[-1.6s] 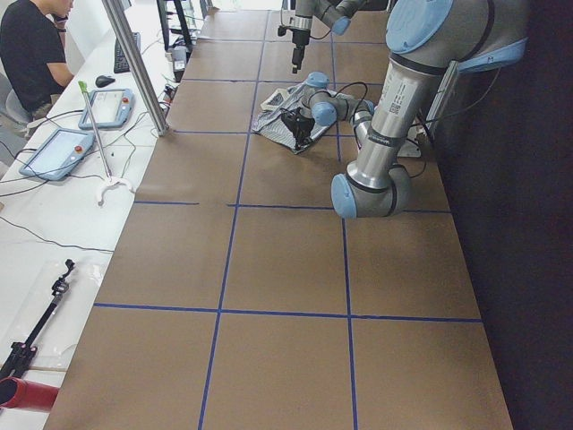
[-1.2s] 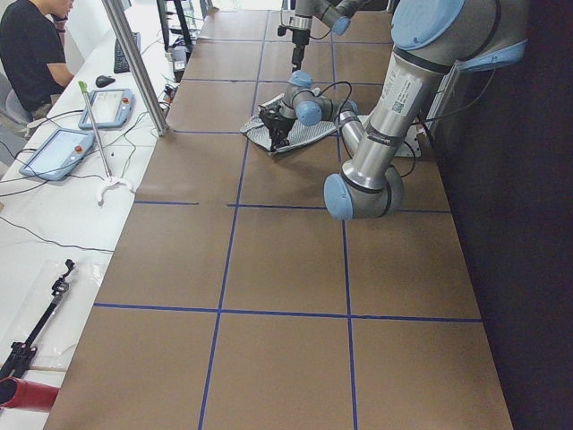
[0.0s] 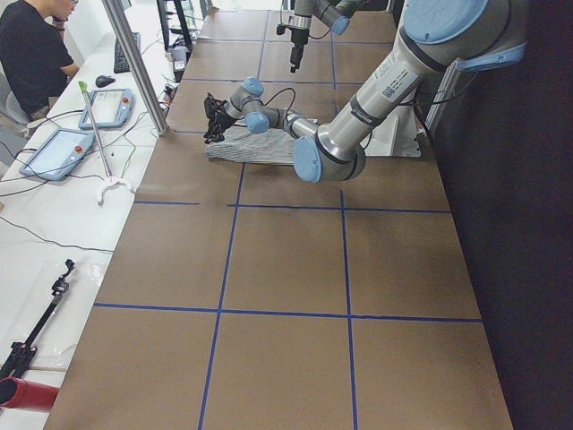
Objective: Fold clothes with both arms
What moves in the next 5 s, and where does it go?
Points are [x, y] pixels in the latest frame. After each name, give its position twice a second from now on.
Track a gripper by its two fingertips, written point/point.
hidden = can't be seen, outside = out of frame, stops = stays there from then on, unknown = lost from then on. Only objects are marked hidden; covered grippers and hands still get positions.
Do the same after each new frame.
robot's left gripper: [207, 143]/[207, 140] [201, 149]/[200, 134] [220, 145]/[220, 128] [252, 137]/[252, 119] [260, 136]/[260, 118] [261, 137]/[262, 118] [262, 137]/[262, 119] [263, 138]/[263, 119] [264, 137]/[264, 118] stops
robot's right gripper: [293, 74]/[297, 71] [292, 75]/[296, 71] [291, 83]/[295, 76] [291, 103]/[293, 93] [300, 124]/[302, 111] [308, 131]/[308, 117] [309, 130]/[308, 116] [310, 128]/[309, 114] [308, 127]/[307, 112] [306, 121]/[304, 106] [306, 107]/[304, 93]

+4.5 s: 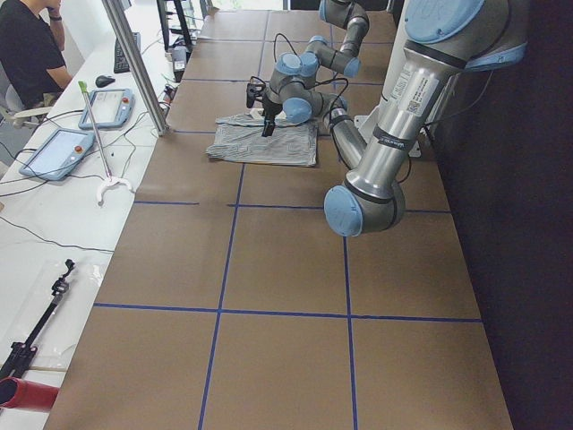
robot's right gripper: [306, 122]/[304, 107] [306, 109]/[304, 94] [302, 109]/[299, 95] [300, 121]/[297, 107] [302, 124]/[298, 109] [301, 122]/[297, 107] [297, 110]/[293, 95] [287, 100]/[283, 86] [269, 119]/[266, 104] [266, 123]/[262, 109] [260, 115]/[256, 100]

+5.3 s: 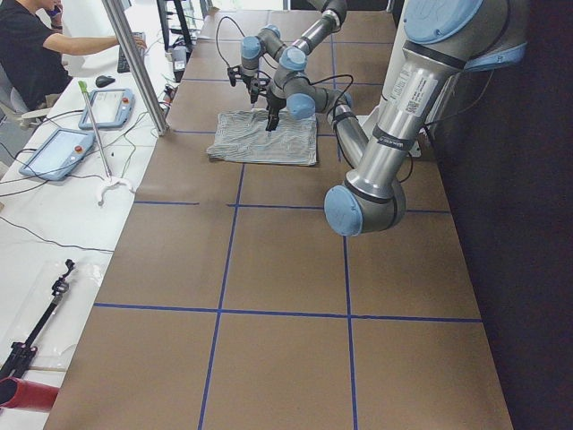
robot's left gripper: [268, 131]/[269, 112] [272, 136]/[272, 117] [302, 153]/[294, 137] [317, 164]/[307, 151] [316, 168]/[306, 155] [314, 167]/[308, 159] [313, 164]/[312, 163] [313, 160]/[313, 159] [312, 157]/[311, 157] [311, 153]/[311, 152] [311, 150]/[311, 150]
robot's right gripper: [253, 104]/[249, 90] [248, 98]/[245, 84] [261, 95]/[259, 84] [264, 96]/[263, 84] [265, 96]/[263, 84] [265, 96]/[264, 84] [265, 95]/[264, 84] [270, 98]/[270, 87] [291, 110]/[298, 101] [301, 120]/[314, 113] [303, 126]/[318, 119]

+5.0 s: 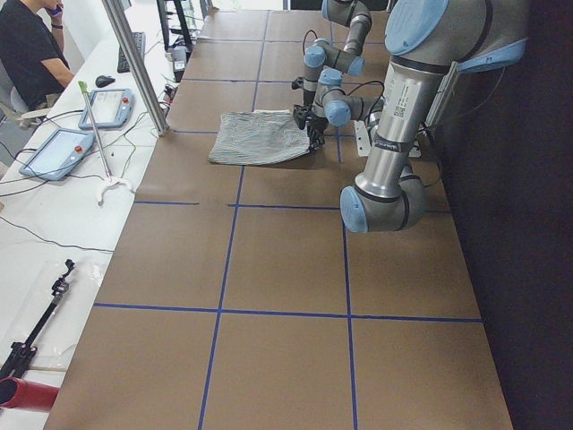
striped shirt: [262, 138] [262, 138] [262, 138] [263, 138] [264, 138] [265, 138] [267, 137] [270, 137] [275, 138] stops
robot's left gripper: [311, 150]/[311, 150] [311, 150]/[310, 150] [310, 150]/[310, 149] [310, 150]/[310, 149] [310, 150]/[310, 149] [310, 149]/[310, 148] [311, 147]/[311, 147] [327, 138]/[327, 137] [337, 135]/[336, 134] [322, 139]/[322, 139] [316, 139]/[316, 139]
robot's right gripper: [304, 126]/[319, 119] [307, 128]/[322, 122] [306, 129]/[321, 123] [306, 130]/[321, 124] [310, 129]/[317, 126] [313, 126]/[315, 126] [314, 125]/[315, 125] [324, 116]/[325, 116] [328, 115]/[329, 114] [311, 114]/[311, 114] [307, 116]/[308, 116]

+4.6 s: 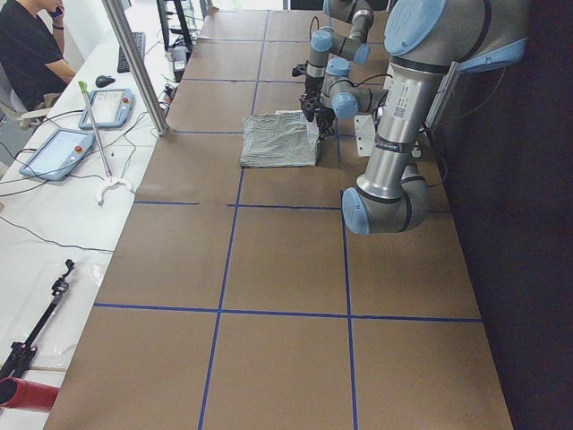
striped shirt: [281, 139] [275, 140] [270, 140] [264, 140] [265, 140] [265, 140] [265, 140] [265, 140] [264, 140] [262, 140] [259, 140]
robot's left gripper: [321, 140]/[321, 139] [313, 139]/[313, 138] [274, 145]/[274, 143] [231, 159]/[228, 145] [229, 160]/[226, 142] [250, 163]/[246, 147] [251, 164]/[248, 154] [248, 164]/[247, 157] [246, 164]/[245, 157] [240, 161]/[240, 161] [234, 162]/[234, 162]
robot's right gripper: [309, 115]/[310, 115] [305, 116]/[306, 116] [269, 118]/[270, 117] [230, 116]/[237, 113] [219, 109]/[234, 104] [215, 92]/[228, 87] [214, 86]/[227, 81] stops

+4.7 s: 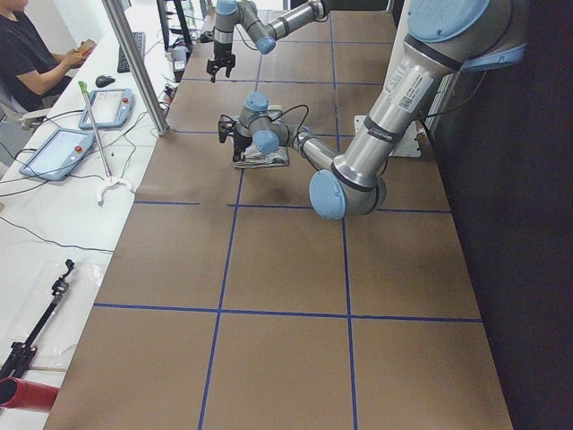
robot's left gripper: [236, 162]/[236, 161] [233, 163]/[233, 162] [220, 169]/[220, 154] [194, 183]/[200, 164] [176, 224]/[192, 204] [190, 271]/[213, 248] [209, 319]/[231, 293] [226, 313]/[241, 284] [234, 313]/[246, 283] stops
robot's right gripper: [214, 84]/[228, 79] [214, 84]/[228, 79] [212, 74]/[225, 69] [223, 45]/[231, 40] [257, 17]/[258, 10] outside outside outside [289, 1]/outside [289, 4]/outside [284, 10]/[284, 3]

